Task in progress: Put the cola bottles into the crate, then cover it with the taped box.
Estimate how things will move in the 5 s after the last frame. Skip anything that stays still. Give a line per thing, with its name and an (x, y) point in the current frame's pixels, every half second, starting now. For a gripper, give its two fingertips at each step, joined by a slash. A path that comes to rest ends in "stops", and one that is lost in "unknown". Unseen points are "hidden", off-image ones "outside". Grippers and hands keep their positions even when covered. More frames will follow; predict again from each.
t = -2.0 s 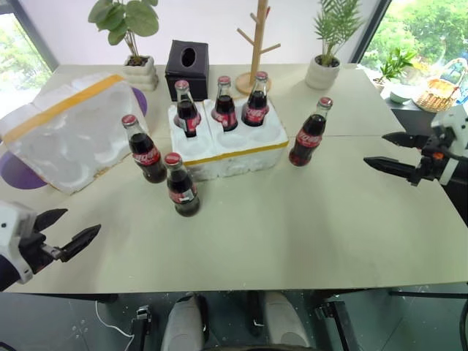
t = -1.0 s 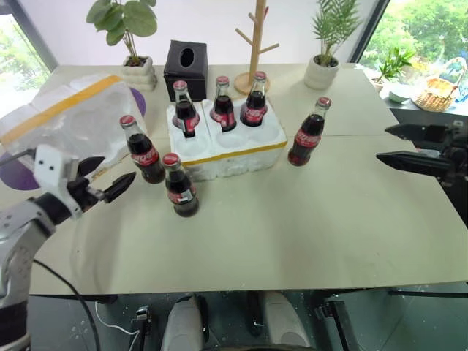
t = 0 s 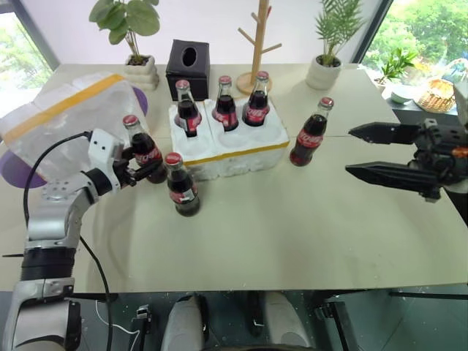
glass cola bottle: (145, 151) (168, 140) (197, 126) (227, 112) (233, 133) stops
glass cola bottle: (181, 187) (181, 187) (181, 187) (181, 187) (181, 187) (181, 187) (181, 187) (174, 173) (171, 141) (191, 112) (197, 135)
left gripper: (142, 147)/(162, 159) (165, 136)/(184, 152) (195, 123)/(211, 143) (225, 110)/(238, 133) (205, 96)/(218, 121) (183, 112)/(199, 138) (179, 152)/(198, 175) (173, 158)/(195, 178) (174, 132)/(193, 149) (191, 105)/(210, 118) (197, 126)/(220, 148)
right gripper: (348, 132)/(344, 168) (348, 134)/(341, 168) (351, 134)/(341, 168) (355, 135)/(341, 167) (335, 136)/(324, 169) (325, 140)/(315, 172) (317, 143)/(308, 176) (313, 147)/(307, 180) (314, 148)/(307, 181) (311, 150)/(304, 181) (312, 148)/(302, 177)

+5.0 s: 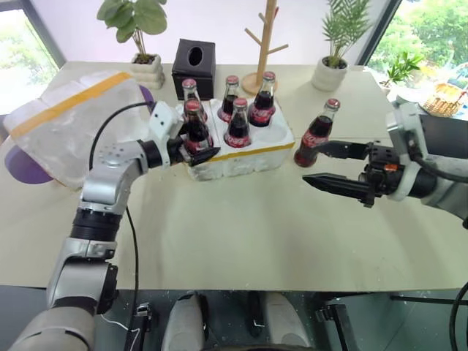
glass cola bottle: (309, 135) (309, 135) (309, 130) (315, 101) (277, 97) (263, 125) (266, 127) stops
white foam box with yellow tape: (74, 132) (74, 132) (74, 132) (74, 132) (74, 132) (74, 132) (74, 132) (74, 132) (74, 131) (80, 122) (98, 76)
left gripper: (197, 126)/(220, 148) (173, 90)/(192, 124) (190, 116)/(207, 151) (201, 137)/(217, 172) (198, 132)/(216, 167) (174, 139)/(194, 172) (110, 147)/(128, 176) (57, 153)/(75, 177) (34, 160)/(47, 177) (45, 159)/(51, 167) (56, 113)/(61, 121)
right gripper: (312, 148)/(302, 177) (339, 137)/(313, 152) (321, 130)/(300, 140) (311, 99)/(295, 106) (274, 98)/(256, 108) (266, 119)/(243, 135) (288, 109)/(272, 131) (311, 97)/(302, 129) (327, 89)/(322, 127) (329, 93)/(321, 130) (332, 107)/(322, 141)

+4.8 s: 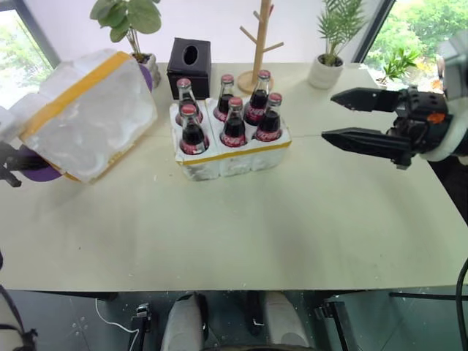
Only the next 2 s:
white foam box with yellow tape: (86, 116) (117, 16) (223, 68) (230, 97) (233, 108)
left gripper: (48, 156)/(53, 164) (69, 49)/(72, 56) (159, 72)/(162, 80) (164, 106)/(169, 126) (160, 122)/(167, 149)
right gripper: (330, 99)/(321, 135) (336, 121)/(324, 150) (347, 118)/(330, 144) (348, 120)/(330, 145) (349, 125)/(331, 148)

